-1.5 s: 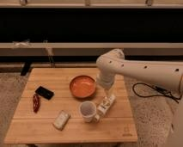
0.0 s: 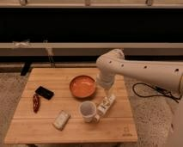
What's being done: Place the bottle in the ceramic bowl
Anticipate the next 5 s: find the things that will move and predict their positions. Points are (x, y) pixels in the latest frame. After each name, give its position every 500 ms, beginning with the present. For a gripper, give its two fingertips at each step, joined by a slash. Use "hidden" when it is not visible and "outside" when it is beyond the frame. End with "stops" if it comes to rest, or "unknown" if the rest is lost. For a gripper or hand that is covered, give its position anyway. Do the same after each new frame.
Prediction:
white bottle: (105, 107) (105, 107) (105, 107) (105, 107) (105, 107) (106, 104) (108, 96) (103, 88) (95, 82) (89, 81) (85, 83)
robot's right gripper: (107, 99)/(93, 88) (107, 99)/(93, 88) (107, 100)/(93, 90) (110, 106)/(97, 96) (110, 111)/(98, 101) (107, 107)/(103, 103) (108, 96)/(107, 96) (101, 88)/(100, 87) (93, 84)/(92, 83) (89, 84)/(83, 81) (90, 88)/(75, 81)

